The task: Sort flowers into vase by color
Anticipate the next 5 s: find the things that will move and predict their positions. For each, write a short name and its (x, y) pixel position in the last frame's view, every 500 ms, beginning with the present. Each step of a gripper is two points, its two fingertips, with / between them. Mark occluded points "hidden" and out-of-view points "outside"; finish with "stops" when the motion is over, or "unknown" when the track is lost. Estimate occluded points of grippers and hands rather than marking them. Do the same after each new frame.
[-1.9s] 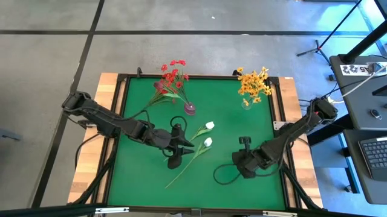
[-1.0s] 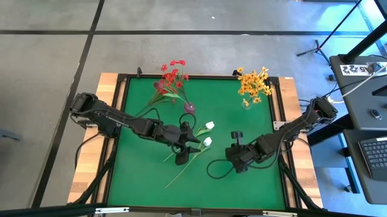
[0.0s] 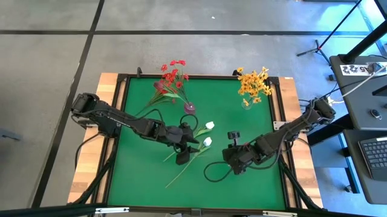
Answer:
dark red tulip: (221, 148) (221, 148) (221, 148) (221, 148) (221, 148) (222, 138) (228, 125) (234, 122) (238, 124) (241, 126) (241, 127)
robot's left gripper: (199, 144)/(199, 151) (197, 152)/(196, 159) (197, 150)/(197, 156) (195, 153)/(195, 153) (195, 152)/(195, 152) (196, 145)/(196, 145) (200, 132)/(200, 132) (204, 130)/(204, 130) (205, 133)/(205, 133) stops
robot's right gripper: (225, 152)/(225, 151) (225, 152)/(225, 151) (225, 152)/(225, 151) (225, 151)/(225, 150) (227, 154)/(227, 152) (231, 158)/(230, 147) (234, 159)/(236, 147) (236, 145)/(241, 134) (243, 133)/(248, 123) (240, 136)/(242, 123) (238, 136)/(238, 125)

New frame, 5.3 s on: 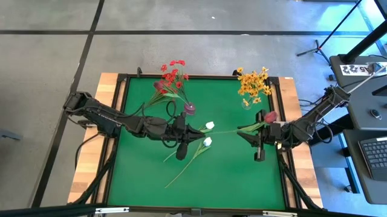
dark red tulip: (241, 128) (240, 128) (240, 131) (233, 134) (222, 136) (214, 138) (213, 138) (213, 137) (213, 137) (212, 132) (200, 115)
robot's left gripper: (205, 135)/(205, 135) (203, 134)/(204, 139) (197, 132)/(199, 140) (205, 141)/(204, 149) (207, 140)/(206, 148) (207, 140)/(206, 148) (206, 141)/(206, 147) (206, 141)/(206, 146) (206, 144)/(206, 144) (206, 138)/(206, 138) (199, 120)/(199, 120)
robot's right gripper: (237, 133)/(238, 128) (237, 130)/(237, 129) (235, 134)/(235, 133) (233, 138)/(233, 137) (216, 139)/(216, 138) (207, 142)/(207, 141) (206, 143)/(206, 141) (206, 143)/(206, 142) (206, 143)/(206, 141) (211, 148)/(211, 136) (220, 145)/(220, 134)

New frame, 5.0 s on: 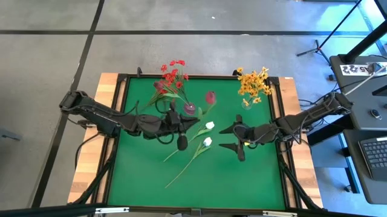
dark red tulip: (200, 115) (181, 99) (183, 91) (192, 86) (196, 86) (194, 87) (191, 86) (189, 85) (189, 84) stops
robot's left gripper: (199, 120)/(199, 120) (187, 103)/(187, 103) (187, 94)/(187, 94) (199, 90)/(199, 90) (201, 88)/(201, 88) (199, 94)/(199, 94) (195, 90)/(195, 90) (192, 85)/(192, 85) (194, 84)/(194, 84) stops
robot's right gripper: (220, 145)/(220, 134) (223, 149)/(223, 138) (220, 149)/(221, 139) (220, 149)/(221, 139) (219, 153)/(219, 143) (219, 153)/(219, 143) (219, 153)/(219, 143) (219, 154)/(219, 144) stops

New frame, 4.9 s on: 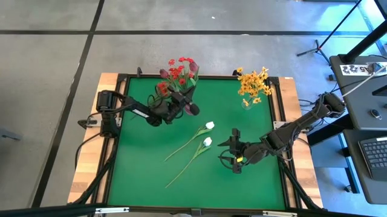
sprig of small red flowers: (183, 80) (183, 80) (184, 80) (189, 83) stops
robot's left gripper: (196, 86)/(196, 86) (194, 86)/(194, 86) (196, 91)/(196, 91) (193, 95)/(193, 95) (193, 98)/(193, 98) (190, 102)/(194, 105) (184, 107)/(191, 111) (174, 112)/(181, 118) (182, 147)/(184, 154) (189, 154)/(190, 161) (191, 152)/(193, 160)

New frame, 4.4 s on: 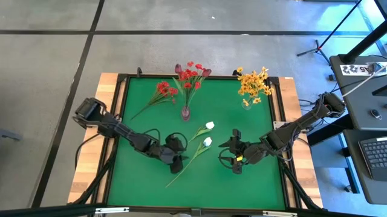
white tulip: (192, 160) (191, 160) (190, 159) (193, 155) (200, 150) (206, 144) (209, 141) (209, 141) (211, 141) stops
robot's left gripper: (187, 151)/(188, 158) (192, 154)/(194, 161) (190, 154)/(192, 161) (189, 157)/(189, 158) (193, 157)/(193, 157) (201, 147)/(201, 147) (206, 143)/(206, 143) (206, 143)/(206, 143) (208, 143)/(208, 143) (211, 142)/(211, 142) (211, 142)/(211, 142)
robot's right gripper: (219, 157)/(219, 147) (219, 157)/(219, 147) (219, 156)/(219, 146) (219, 156)/(220, 145) (230, 157)/(229, 146) (242, 158)/(241, 146) (227, 160)/(226, 147) (212, 155)/(210, 142) (208, 152)/(207, 139) (206, 150)/(206, 139) (206, 145)/(206, 144)

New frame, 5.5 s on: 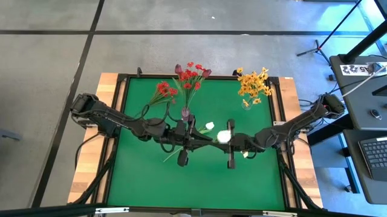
white tulip: (213, 142) (232, 128) (249, 113) (269, 95) (281, 78) (281, 74) (274, 77) (271, 79) (269, 81) (267, 84) (266, 89)
robot's right gripper: (208, 142)/(208, 141) (230, 127)/(230, 127) (250, 113)/(250, 113) (264, 95)/(264, 95) (278, 78)/(278, 78) (275, 73)/(275, 73) (267, 79)/(267, 79) (266, 82)/(266, 82) (265, 83)/(265, 83) (265, 87)/(265, 87) (264, 89)/(265, 89)

